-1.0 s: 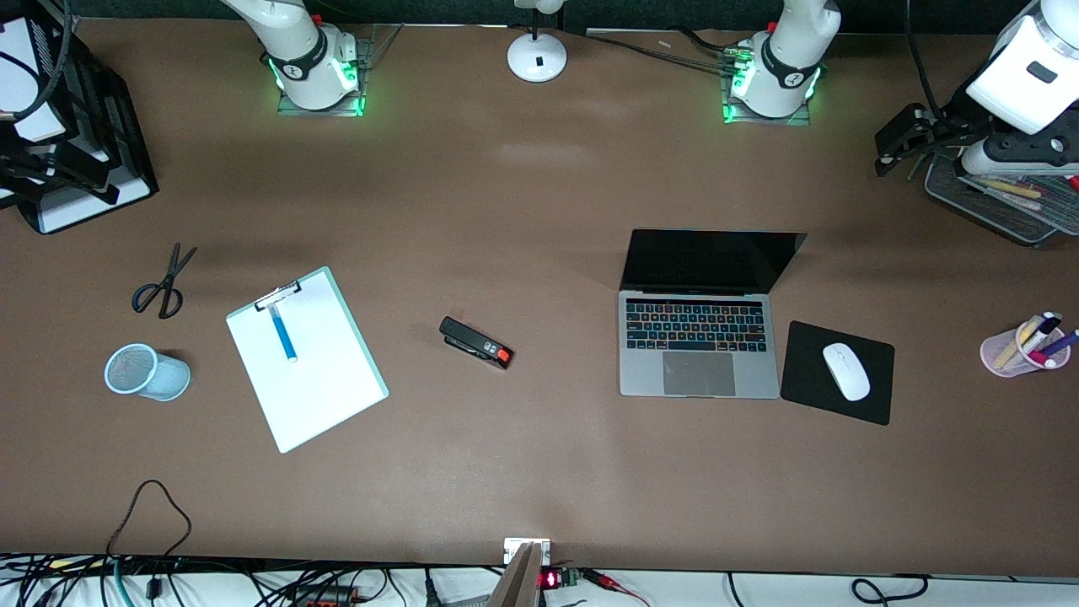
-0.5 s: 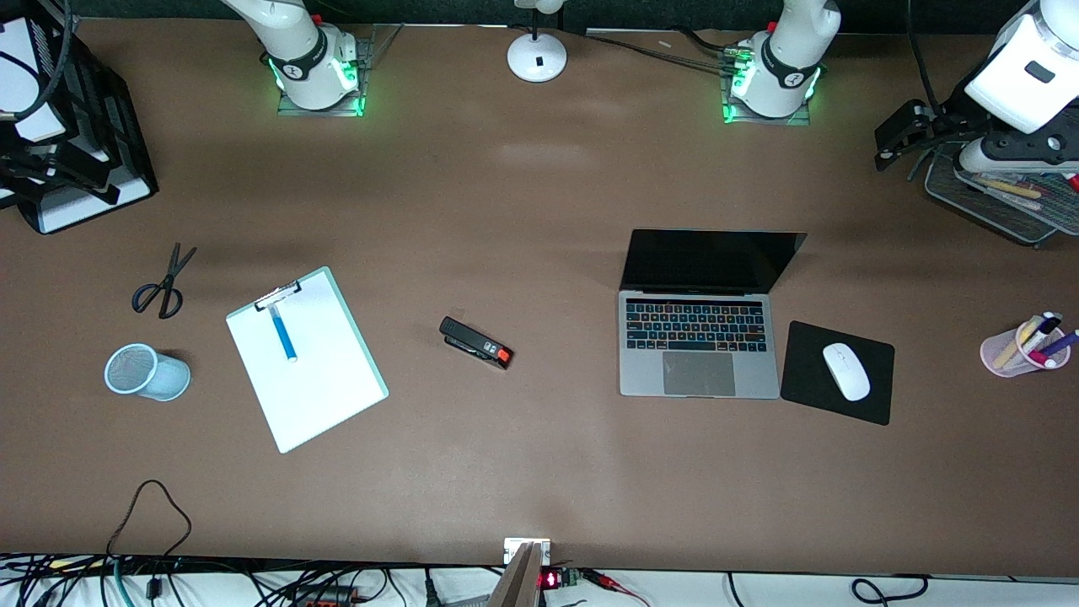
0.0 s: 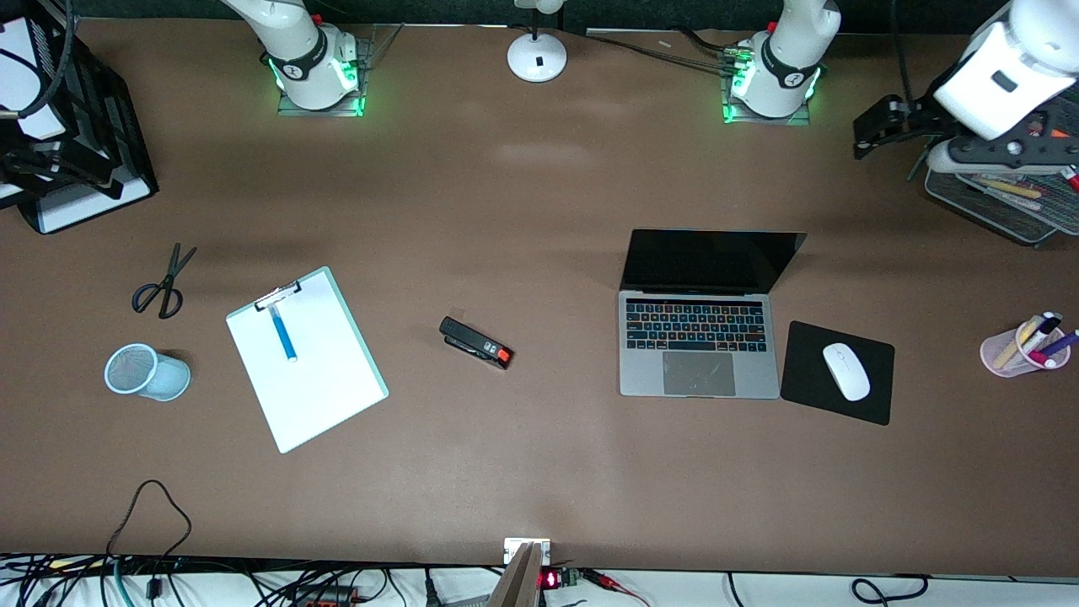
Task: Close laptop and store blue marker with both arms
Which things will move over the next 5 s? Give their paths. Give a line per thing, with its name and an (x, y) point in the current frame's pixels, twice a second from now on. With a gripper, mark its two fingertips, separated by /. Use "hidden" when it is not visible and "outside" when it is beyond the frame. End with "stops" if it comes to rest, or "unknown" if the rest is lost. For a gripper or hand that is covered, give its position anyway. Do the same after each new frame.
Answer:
silver laptop: (703, 314) (703, 314) (703, 314) (703, 314) (703, 314) (703, 317) (700, 328) (700, 334) (700, 339) stops
robot's left gripper: (857, 153)/(927, 154) (802, 161)/(865, 157) (750, 188)/(805, 180) (732, 201)/(784, 195) (720, 223)/(769, 218) (715, 237)/(764, 232) (707, 264)/(754, 259) (701, 294)/(745, 289) (691, 319)/(732, 313) (685, 333)/(724, 327) (692, 341)/(731, 334)
robot's right gripper: (47, 190)/(116, 192) (48, 187)/(116, 189) (63, 204)/(129, 206) (106, 248)/(170, 247) (143, 290)/(204, 285) (182, 326)/(236, 309) (218, 348)/(266, 330) (237, 360)/(282, 344) (248, 361)/(290, 346) (254, 358)/(294, 341) (265, 354)/(294, 341)

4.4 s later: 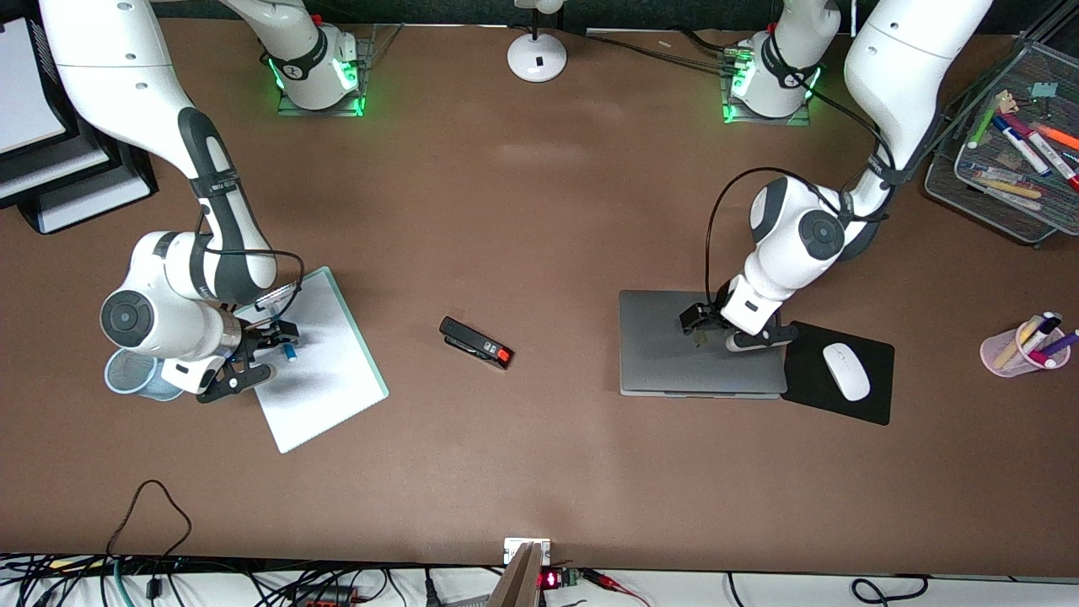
blue marker: (283, 332) (283, 332) (283, 332) (283, 332) (283, 332) (283, 332) (283, 332) (276, 338) (261, 349) (246, 361) (209, 366)
robot's left gripper: (685, 332)/(724, 326) (690, 340)/(729, 333) (722, 337)/(765, 328) (769, 309)/(818, 300) (806, 272)/(863, 262) (826, 238)/(888, 227) (851, 211)/(917, 201) (879, 200)/(950, 193) (894, 192)/(967, 186) (886, 179)/(959, 175) (887, 183)/(960, 179)
robot's right gripper: (253, 358)/(293, 342) (264, 355)/(294, 341) (276, 354)/(300, 342) (276, 356)/(298, 345) (277, 358)/(299, 348) (281, 357)/(296, 350) (284, 357)/(293, 353) (285, 357)/(292, 353) (278, 373)/(286, 369) (260, 390)/(267, 384) (217, 381)/(224, 373)

